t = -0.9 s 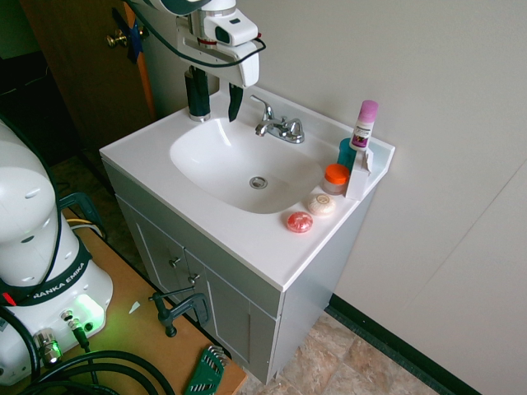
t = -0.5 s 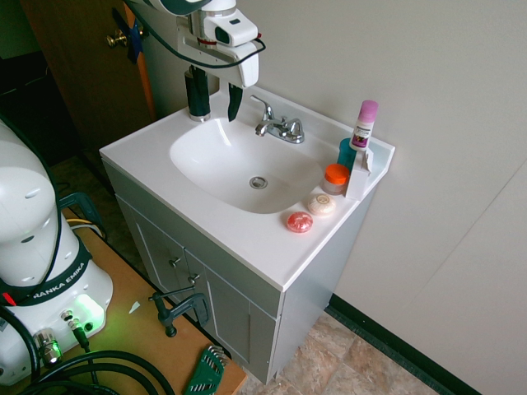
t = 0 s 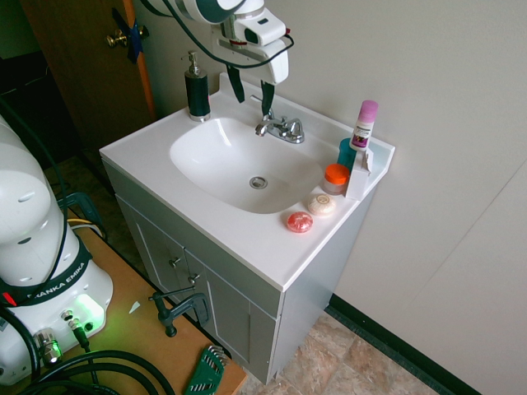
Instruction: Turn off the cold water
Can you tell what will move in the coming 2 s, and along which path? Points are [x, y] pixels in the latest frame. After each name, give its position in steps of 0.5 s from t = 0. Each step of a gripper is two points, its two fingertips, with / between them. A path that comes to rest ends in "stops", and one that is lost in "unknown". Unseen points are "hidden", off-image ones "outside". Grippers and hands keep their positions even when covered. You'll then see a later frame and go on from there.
gripper: [265, 111]/[242, 98] [301, 129]/[279, 117] [309, 138]/[288, 127] [330, 138]/[308, 128] [317, 143]/[296, 132]

